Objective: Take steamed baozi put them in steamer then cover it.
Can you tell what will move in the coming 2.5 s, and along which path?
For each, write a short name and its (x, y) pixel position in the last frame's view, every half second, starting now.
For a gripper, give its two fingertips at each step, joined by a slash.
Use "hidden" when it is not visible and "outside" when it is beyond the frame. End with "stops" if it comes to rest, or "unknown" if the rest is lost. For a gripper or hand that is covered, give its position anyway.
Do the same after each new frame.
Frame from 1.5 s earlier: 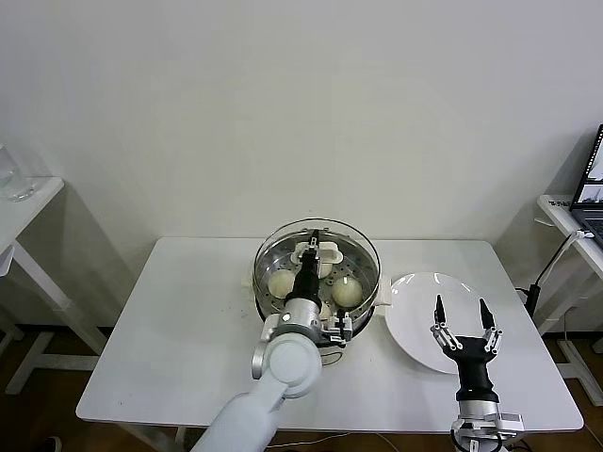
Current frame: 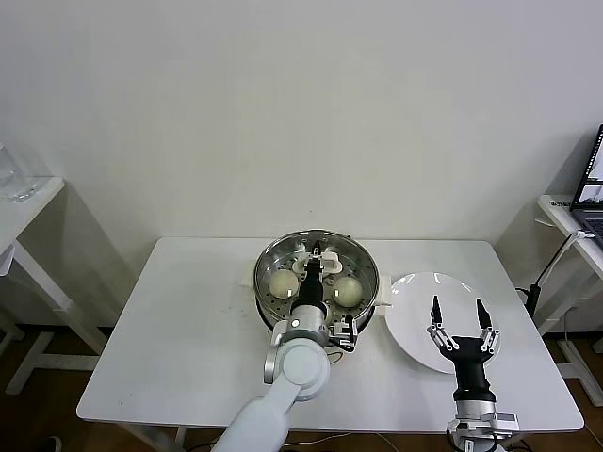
robot's left gripper: (319, 239)/(319, 243) (317, 241)/(317, 246) (315, 241)/(315, 258) (286, 244)/(294, 272) (170, 247)/(214, 267) (127, 277)/(178, 286)
robot's right gripper: (482, 302)/(438, 299) (481, 302)/(437, 300) (481, 300)/(437, 298) (480, 298)/(436, 296) (475, 292)/(432, 291) (470, 291)/(426, 291)

